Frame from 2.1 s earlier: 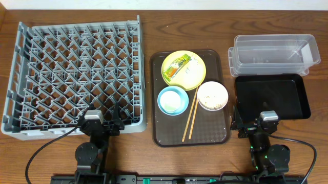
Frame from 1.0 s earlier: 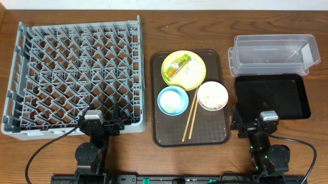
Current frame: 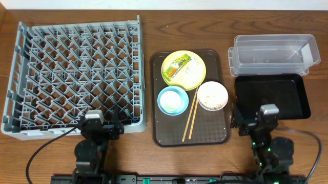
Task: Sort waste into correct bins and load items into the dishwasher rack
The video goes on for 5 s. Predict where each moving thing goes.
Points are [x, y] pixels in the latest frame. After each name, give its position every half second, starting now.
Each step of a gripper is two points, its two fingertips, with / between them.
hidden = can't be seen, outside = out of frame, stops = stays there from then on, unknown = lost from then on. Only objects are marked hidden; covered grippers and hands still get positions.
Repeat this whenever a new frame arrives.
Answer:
crumpled white napkin: [193, 67] [193, 67] [193, 67] hidden [196, 68] [198, 71] [196, 75] [196, 75] [195, 75] [229, 40] hidden
robot's left gripper: [95, 111]/[117, 109] [87, 116]/[111, 110] stops
robot's right gripper: [234, 103]/[261, 100] [225, 70]/[251, 65] [195, 60]/[214, 54] [186, 74]/[198, 72] [192, 74]/[193, 73] [252, 48]/[256, 49] [235, 48]/[246, 50] [197, 75]/[210, 72] [202, 78]/[202, 78] [238, 41]/[238, 41] [261, 46]/[279, 51]

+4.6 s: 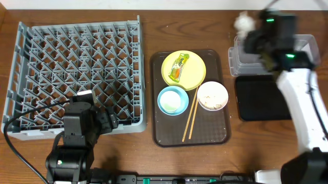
crumpled white napkin: [244, 25] hidden hidden [255, 65] [255, 65] [255, 65] [255, 65] [255, 65] hidden hidden [255, 65]
green and orange snack wrapper: [179, 67] [179, 67] [179, 67] [179, 67] hidden hidden [257, 57] [257, 62] hidden hidden [258, 64]
robot's right gripper: [259, 35]/[260, 35] [258, 44]/[275, 49] [204, 46]/[219, 46] [169, 65]/[185, 64] [176, 72]/[181, 72] [196, 63]/[196, 63] [257, 45]/[260, 47] [250, 47]/[268, 54] [208, 82]/[221, 80] [194, 108]/[202, 105] [201, 107]/[205, 106]

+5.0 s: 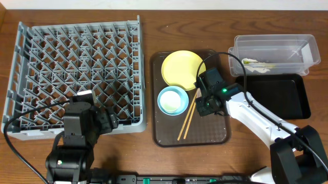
pale pink bowl: [211, 96] [212, 96] [216, 97] [223, 95] [242, 86] [250, 87] [256, 89] [266, 91] [265, 91] [265, 90] [266, 85]
rice food scraps: hidden hidden hidden hidden [245, 88] [251, 94] [258, 100] [263, 104] [266, 104] [267, 104] [268, 102]
white cup: [171, 101] [171, 101] [175, 101] [178, 101] stops
light blue bowl: [173, 101] [174, 101] [177, 101] [180, 101] stops
yellow plate: [183, 70] [184, 70] [187, 70] [190, 70] stops
dark brown serving tray: [190, 98] [191, 98] [194, 98] [197, 98] stops
wooden chopstick: [189, 113] [189, 113] [193, 113] [196, 113] stops
wooden chopstick: [193, 111] [193, 111] [197, 111] [199, 111] stops
robot's right gripper: [201, 107]/[205, 106] [202, 109]/[205, 108] [205, 103]/[205, 103] [207, 97]/[207, 97] [232, 82]/[232, 82] [244, 84]/[244, 84] [258, 84]/[258, 84] [274, 84]/[274, 84] [276, 85]/[276, 85] [284, 85]/[284, 85] [272, 79]/[272, 79]

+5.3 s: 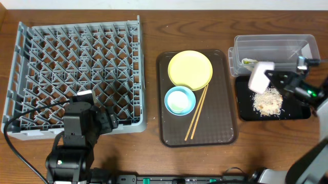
pale pink bowl: [261, 77] [219, 58] [194, 68] [189, 66] [189, 66] [190, 67] stops
white cup: [178, 101] [178, 101] [178, 101] [178, 101] [181, 93] [185, 84] [187, 76] [178, 80] [175, 81] stops
robot's left gripper: [88, 114]/[111, 108] [88, 114]/[111, 108] [88, 114]/[111, 108] [88, 114]/[111, 108] [88, 114]/[111, 108] [88, 114]/[111, 108] [95, 107]/[118, 102] [149, 79]/[158, 77] [175, 88]/[178, 86] [176, 85]/[178, 83] [176, 85]/[178, 83]
robot's right gripper: [262, 71]/[262, 71] [206, 67]/[206, 67] [185, 75]/[186, 74] [182, 77]/[190, 72] [188, 94]/[194, 92] [187, 99]/[187, 99] [200, 71]/[200, 71] [183, 78]/[183, 78] [179, 76]/[179, 76] [176, 78]/[176, 78] [176, 79]/[176, 79]

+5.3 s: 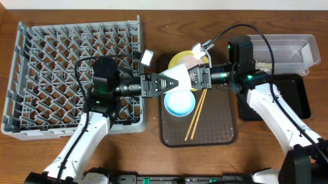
white cup: [176, 79] [147, 73] [117, 71] hidden [92, 103] [93, 104] [96, 102] [99, 102] stops
robot's left gripper: [174, 82]/[177, 81] [143, 68]/[146, 66] [115, 83]/[124, 76] [80, 105]/[95, 96] [86, 108]/[101, 99] [87, 108]/[102, 100] [90, 109]/[106, 100] [86, 105]/[105, 94] [89, 97]/[108, 87] [111, 95]/[132, 91] [164, 86]/[183, 91]
robot's right gripper: [176, 79]/[177, 78] [194, 69]/[197, 69] [207, 86]/[213, 86] [224, 94]/[233, 93] [225, 94]/[235, 93] [225, 94]/[236, 93] [225, 95]/[236, 94] [225, 96]/[236, 95] [223, 93]/[235, 92] [213, 92]/[224, 90] [244, 84]/[264, 87]

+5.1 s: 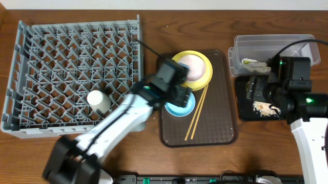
light blue bowl: [179, 101] [179, 101] hidden [138, 58] [126, 39] [126, 26] [122, 35] [117, 41] [112, 46] [111, 50] [111, 50]
robot's left gripper: [174, 89]/[191, 95] [190, 108]/[197, 112] [189, 110]/[190, 111] [166, 76]/[167, 76] [134, 33]/[134, 33] [131, 22]/[131, 21] [124, 33]/[124, 32] [113, 34]/[113, 33] [99, 43]/[102, 34] [86, 41]/[98, 29] [151, 50]/[172, 53]

